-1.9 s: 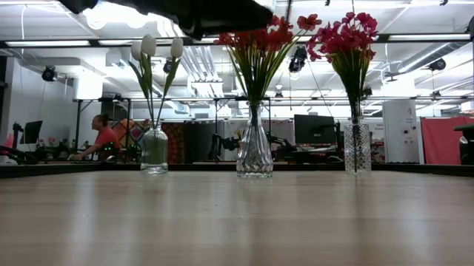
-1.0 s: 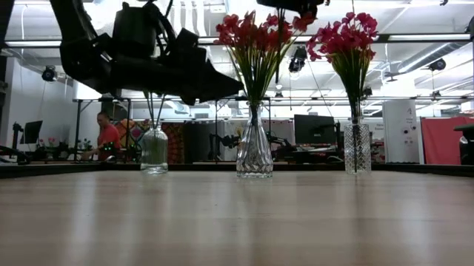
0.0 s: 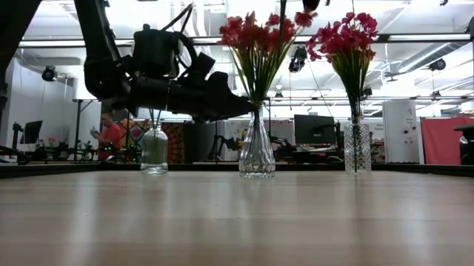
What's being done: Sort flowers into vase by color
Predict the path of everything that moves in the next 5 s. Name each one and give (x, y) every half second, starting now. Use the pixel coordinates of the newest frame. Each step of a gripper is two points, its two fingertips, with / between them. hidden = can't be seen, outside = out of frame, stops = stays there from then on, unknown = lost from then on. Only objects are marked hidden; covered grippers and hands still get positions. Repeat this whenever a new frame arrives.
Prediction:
red flower bunch with long stem: (282, 24) (281, 24) (280, 24) (274, 27) (267, 33) (263, 37) (261, 40) stops
robot's left gripper: (248, 109)/(255, 106) (252, 115)/(262, 111) (257, 115)/(266, 112) (259, 116)/(263, 114) (259, 116)/(262, 115) stops
robot's right gripper: outside outside outside outside (246, 3)/(246, 3) (245, 1)/(245, 1) (243, 21)/(243, 21) (242, 25)/(242, 25) (241, 29)/(241, 29) (238, 39)/(238, 39) (239, 40)/(239, 40)

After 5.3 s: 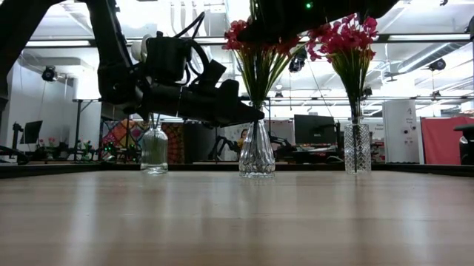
red flower bunch with long stem: (258, 41) (259, 42) (259, 42) (253, 39) (242, 33) (212, 52) (170, 172) (166, 175) (163, 179) stops
robot's right gripper: (239, 40)/(239, 40) (240, 46)/(240, 46) (240, 44)/(243, 46) (247, 37)/(253, 41) (246, 39)/(251, 43) (234, 44)/(241, 47) (229, 54)/(234, 54) (266, 50)/(260, 55) (285, 62)/(277, 69) (272, 42)/(266, 48) (259, 27)/(255, 33)

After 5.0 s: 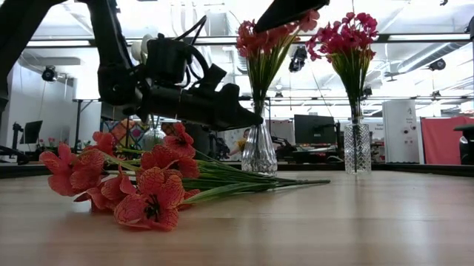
red flower bunch with long stem: (163, 179) (163, 179) (163, 179) (163, 179) (163, 179) (163, 179) (164, 182) (170, 174) (182, 123) (261, 36) (280, 18)
robot's left gripper: (257, 121)/(261, 119) (251, 125)/(259, 123) (242, 121)/(248, 120) (227, 99)/(230, 98) (195, 49)/(193, 41) (173, 25)/(172, 13) (178, 33)/(177, 22) (178, 30)/(178, 19) (181, 9)/outside (184, 22)/(181, 13) (220, 70)/(226, 63)
robot's right gripper: (259, 27)/(255, 33) (263, 12)/(261, 18) outside outside outside/(252, 10) (248, 112)/(233, 108) (237, 200)/(227, 184) (227, 192)/(225, 187) (247, 148)/(247, 148) outside outside

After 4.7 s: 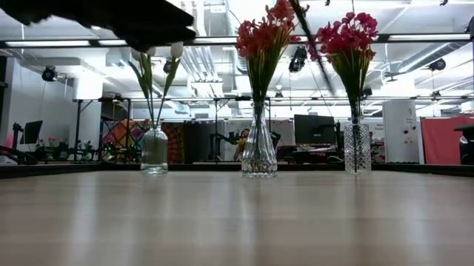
red flower bunch with long stem: (304, 26) (264, 13) (255, 24) (255, 24) (255, 24) (254, 24) (253, 24) (253, 25) (251, 26) (250, 28) (249, 30)
robot's left gripper: (193, 33)/(191, 22) (235, 91)/(242, 86) (249, 116)/(258, 112) (251, 115)/(262, 110) (255, 122)/(266, 117) (260, 116)/(269, 112) (261, 116)/(266, 114) (261, 117)/(265, 115) stops
robot's right gripper: outside outside outside outside outside outside outside outside outside outside (242, 7)/(243, 7)

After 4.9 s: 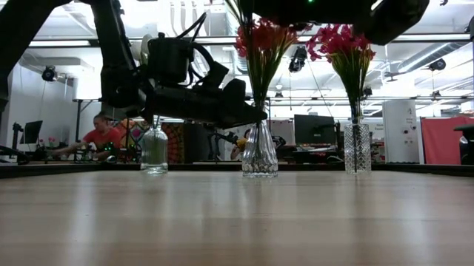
red flower bunch with long stem: (250, 30) (248, 31) (246, 34) (243, 38) (240, 43) (240, 43) (240, 44) (241, 45) (242, 47) (242, 51) (243, 55)
robot's right gripper: (243, 5)/(244, 5) (243, 11)/(243, 11) (243, 24)/(244, 24) (242, 37)/(243, 37) (242, 48)/(243, 48) (239, 45)/(249, 44) (237, 37)/(246, 35) (244, 39)/(245, 39) (247, 45)/(247, 45) (249, 55)/(249, 55) (248, 62)/(248, 62)

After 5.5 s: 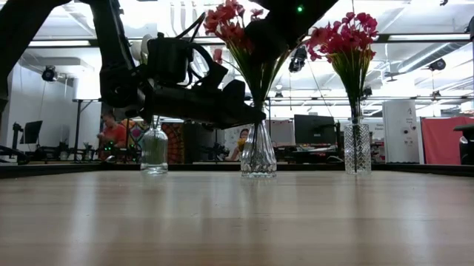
red flower bunch with long stem: (243, 59) (242, 60) (246, 61) (249, 62) (253, 64) (257, 64) (257, 63) (257, 62) stops
tapered ribbed glass vase: (258, 144) (258, 144) (261, 144) (264, 144) (267, 144) (271, 143) (273, 143) stops
red flower bunch: (265, 64) (266, 64) (270, 62) (273, 60) (275, 59) (277, 59) (278, 58) (278, 57) (280, 55) stops
robot's left gripper: (258, 122)/(262, 121) (258, 122)/(262, 121) (256, 125)/(263, 124) (255, 122)/(264, 119) (255, 120)/(264, 117) (252, 117)/(261, 114) (251, 119)/(260, 116) (244, 113)/(252, 109) (244, 112)/(252, 108) (247, 107)/(254, 102) (247, 108)/(254, 104)
robot's right gripper: (251, 65)/(251, 65) (247, 60)/(253, 57) (250, 46)/(258, 44) (251, 40)/(259, 38) (252, 36)/(261, 34) (247, 31)/(257, 30) (243, 25)/(253, 25) (238, 18)/(247, 17) (234, 0)/(243, 1) outside outside

